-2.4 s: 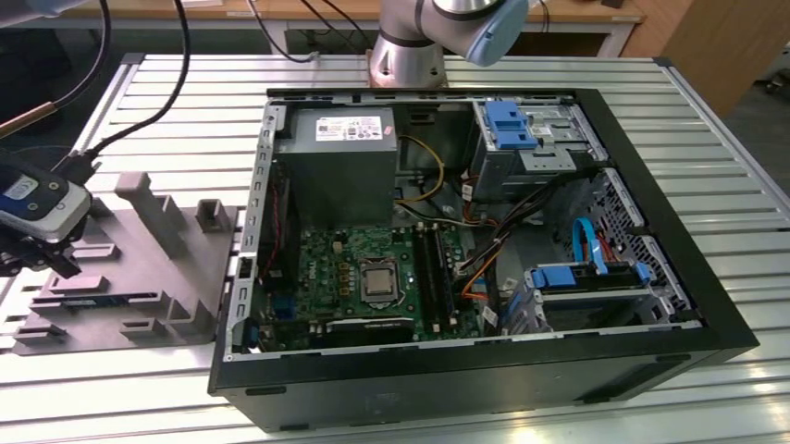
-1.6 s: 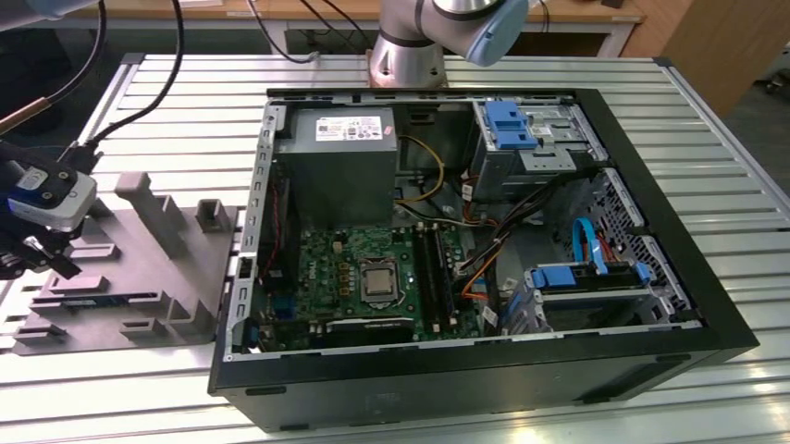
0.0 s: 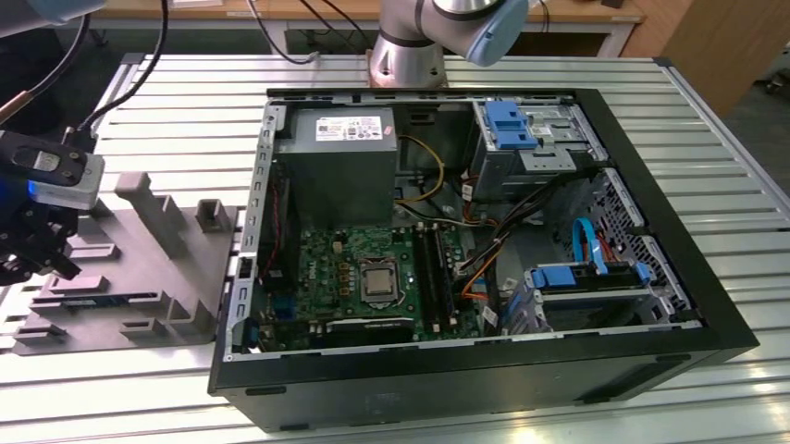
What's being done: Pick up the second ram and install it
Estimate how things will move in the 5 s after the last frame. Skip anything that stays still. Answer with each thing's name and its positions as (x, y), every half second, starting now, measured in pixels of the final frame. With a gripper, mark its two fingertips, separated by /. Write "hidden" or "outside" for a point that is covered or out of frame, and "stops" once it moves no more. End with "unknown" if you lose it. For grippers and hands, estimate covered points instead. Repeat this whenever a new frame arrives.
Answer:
gripper: (80, 282)/(79, 283) (79, 283)/(79, 283) (79, 284)/(78, 284) (79, 285)/(79, 285) (87, 285)/(86, 285) (90, 286)/(90, 286) (93, 287)/(93, 288) (93, 288)/(93, 288) stops

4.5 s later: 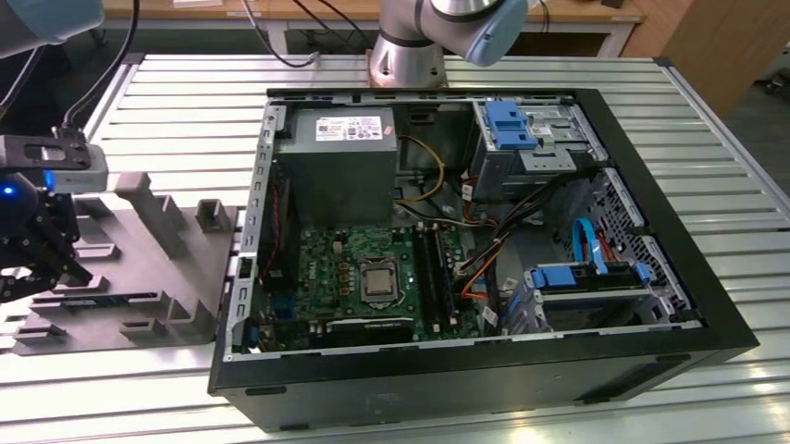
gripper: (92, 290)/(92, 291) (90, 293)/(90, 294) (91, 296)/(91, 297) (93, 298)/(93, 298) (96, 300)/(96, 300) (97, 300)/(97, 301) (97, 300)/(97, 301) (100, 293)/(94, 309) (102, 291)/(94, 312) stops

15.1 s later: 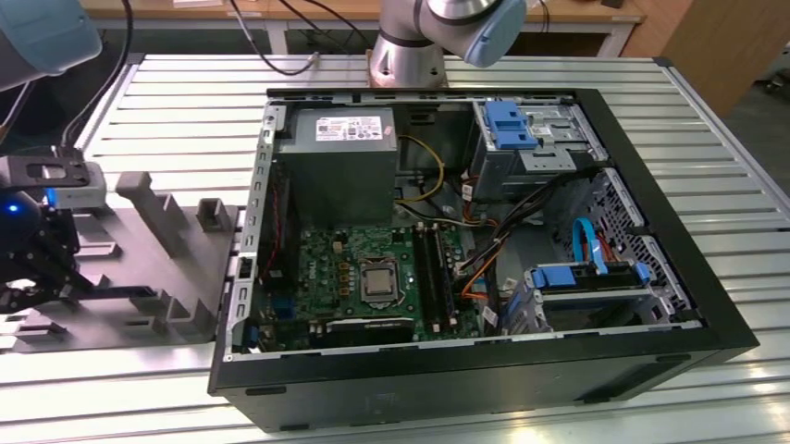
RAM stick: (89, 294) (83, 289) (76, 282) (67, 273) (59, 265) (50, 257) (40, 248) (31, 239) (20, 229) (10, 217) (1, 205)
gripper: (93, 299)/(93, 300) (87, 294)/(87, 296) (79, 288)/(78, 289) (69, 280)/(69, 282) (60, 273)/(59, 274) (52, 266)/(51, 268) (42, 258)/(42, 260) (32, 249)/(31, 251) (20, 239)/(19, 241) (9, 229)/(8, 230) outside

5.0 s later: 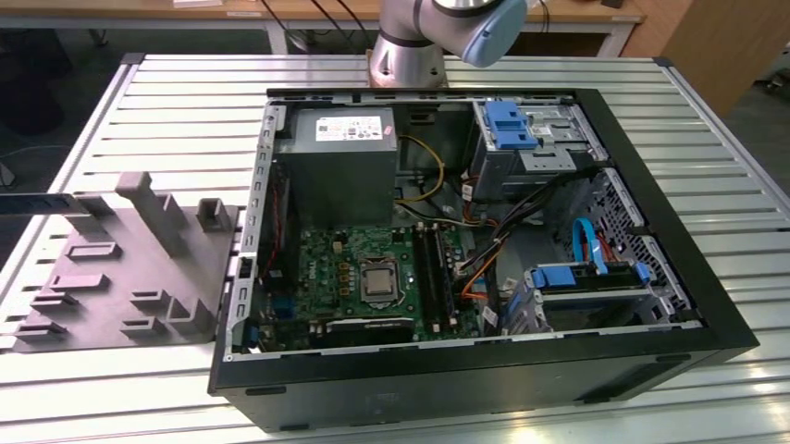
RAM stick: (1, 205) (0, 189) (0, 174) (0, 160) (0, 149) (0, 149) (0, 149) (2, 149) (18, 149) (44, 148) (74, 148)
gripper: outside outside outside outside outside outside outside outside (15, 162)/(14, 164) (46, 161)/(45, 162) (76, 160)/(75, 161)

